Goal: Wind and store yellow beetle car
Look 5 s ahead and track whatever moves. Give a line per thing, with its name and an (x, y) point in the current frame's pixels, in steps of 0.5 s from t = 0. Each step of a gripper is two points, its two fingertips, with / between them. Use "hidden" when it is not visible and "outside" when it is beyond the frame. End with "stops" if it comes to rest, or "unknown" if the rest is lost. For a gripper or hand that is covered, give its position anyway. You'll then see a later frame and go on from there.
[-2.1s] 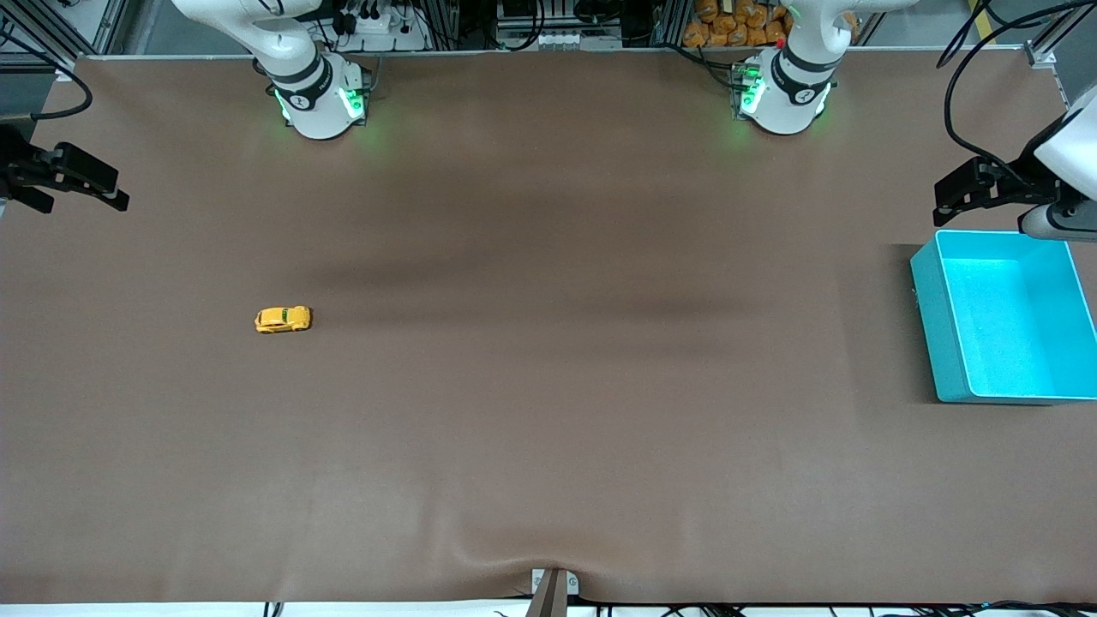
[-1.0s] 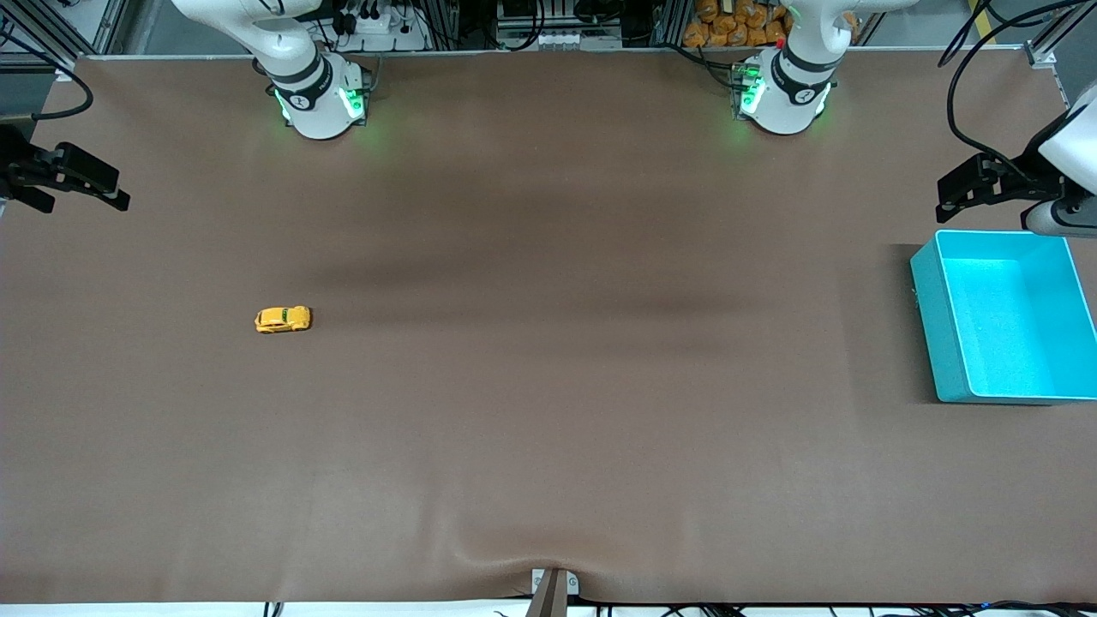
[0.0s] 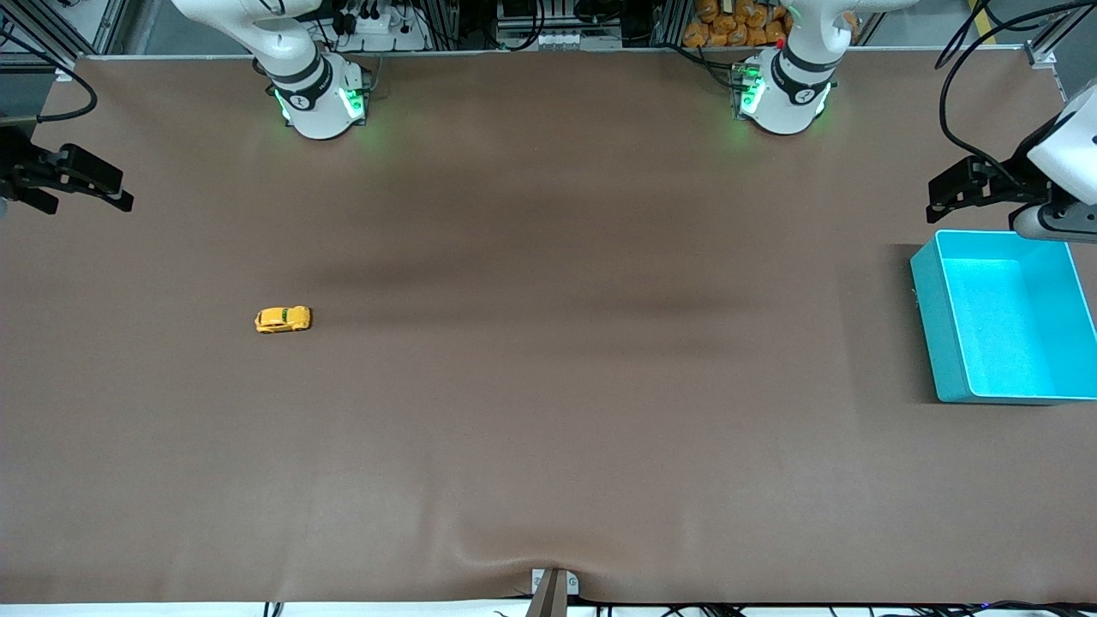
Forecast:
robot's right gripper: (60, 207)/(128, 204) (75, 218)/(142, 215) (119, 257)/(181, 251) (181, 292)/(234, 270) (215, 326)/(247, 285) (248, 343)/(264, 298) (263, 340)/(271, 297) (269, 337)/(275, 296) (273, 333)/(278, 301) stops

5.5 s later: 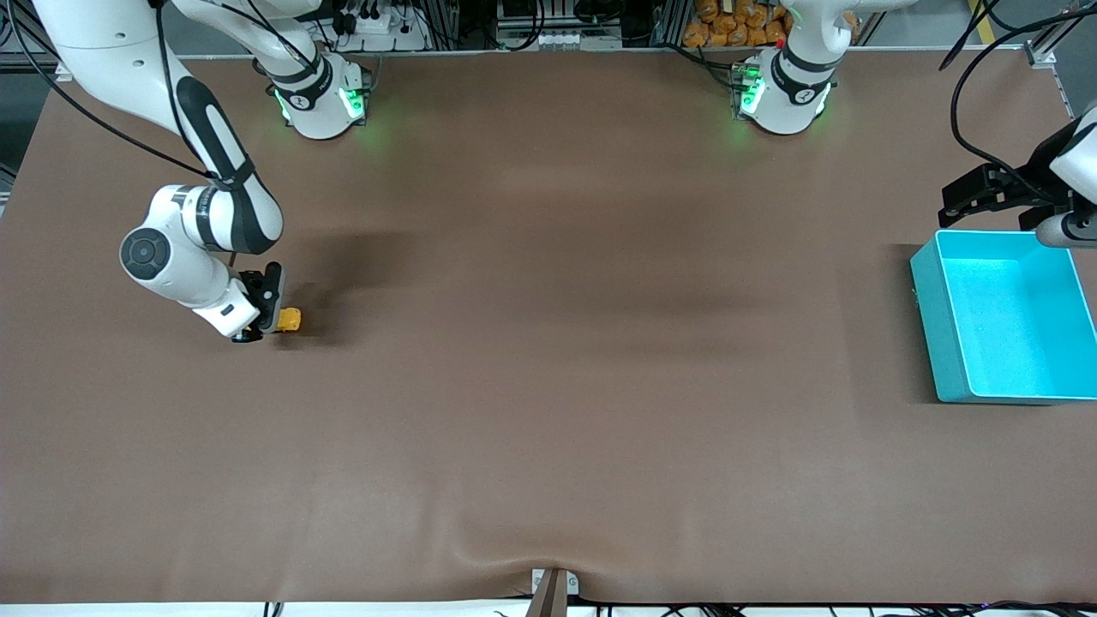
yellow toy beetle car: (274, 320) (255, 320) (237, 320) (222, 321) (207, 322) (193, 322) (180, 321) (171, 320) (168, 319) (220, 322) (415, 326)
robot's right gripper: (268, 329)/(271, 309) (249, 329)/(252, 309) (230, 330)/(234, 310) (215, 330)/(218, 310) (199, 331)/(203, 311) (184, 331)/(188, 311) (170, 331)/(174, 311) (161, 330)/(166, 310) (156, 329)/(161, 310) (148, 337)/(158, 299) (139, 341)/(149, 297)

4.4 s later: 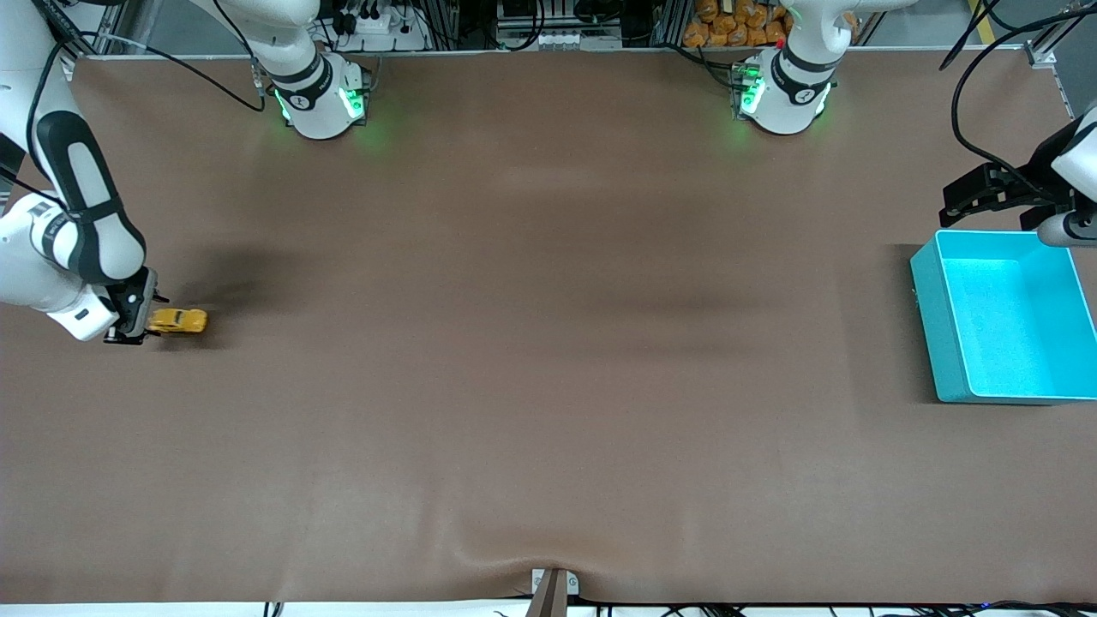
yellow toy beetle car: (178, 320) (340, 325) (645, 326) (867, 309) (888, 307) stops
robot's left gripper: (946, 220)/(1019, 223) (946, 220)/(1019, 223) (948, 219)/(1021, 219) (942, 220)/(1013, 216) (936, 232)/(1000, 220) (903, 283)/(942, 247) (882, 314)/(902, 272) (890, 330)/(899, 288) (880, 329)/(889, 288) (893, 322)/(902, 281) (890, 318)/(897, 286)
robot's right gripper: (155, 333)/(162, 302) (139, 341)/(150, 298) (131, 343)/(143, 298) (130, 345)/(143, 301) (117, 355)/(135, 308) (85, 364)/(121, 314) (58, 342)/(116, 295) (44, 270)/(116, 240) (60, 214)/(133, 198) (93, 197)/(162, 189) (66, 197)/(140, 194)

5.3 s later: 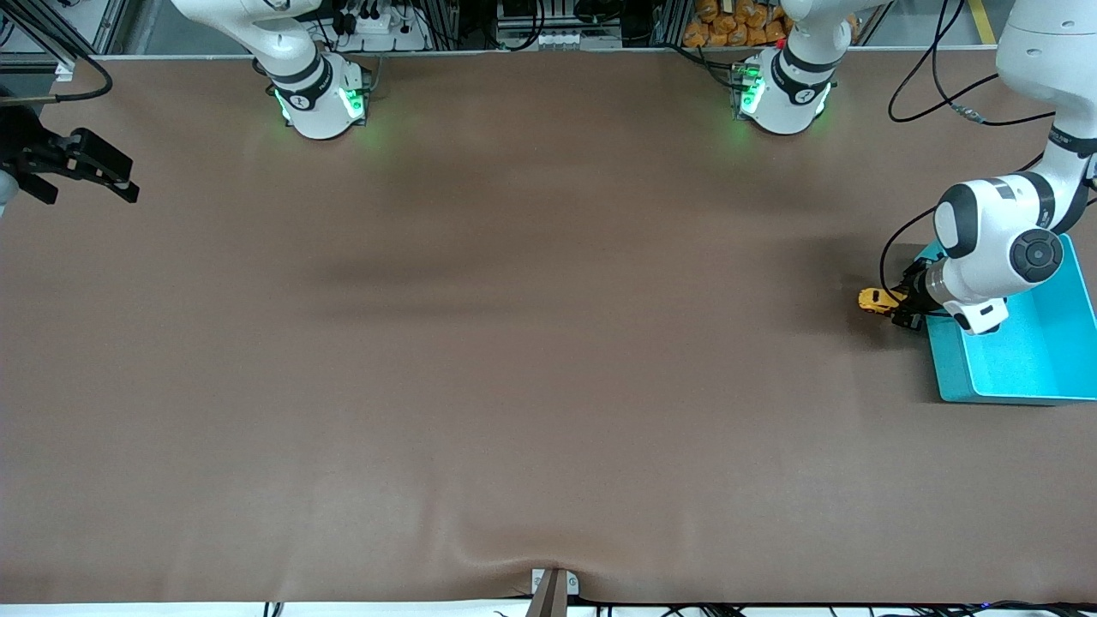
yellow toy beetle car: (886, 302) (893, 313) (912, 295) (999, 275) (1021, 283) (1010, 293) (1002, 299) (999, 303) stops
robot's left gripper: (890, 313)/(894, 293) (900, 324)/(904, 304) (917, 307)/(929, 287) (998, 283)/(1019, 270) (1016, 288)/(1041, 281) (999, 298)/(1023, 292) (994, 305)/(1018, 301) (990, 307)/(1014, 304) (994, 315)/(1039, 309) (1031, 325)/(1091, 317) (1068, 292)/outside

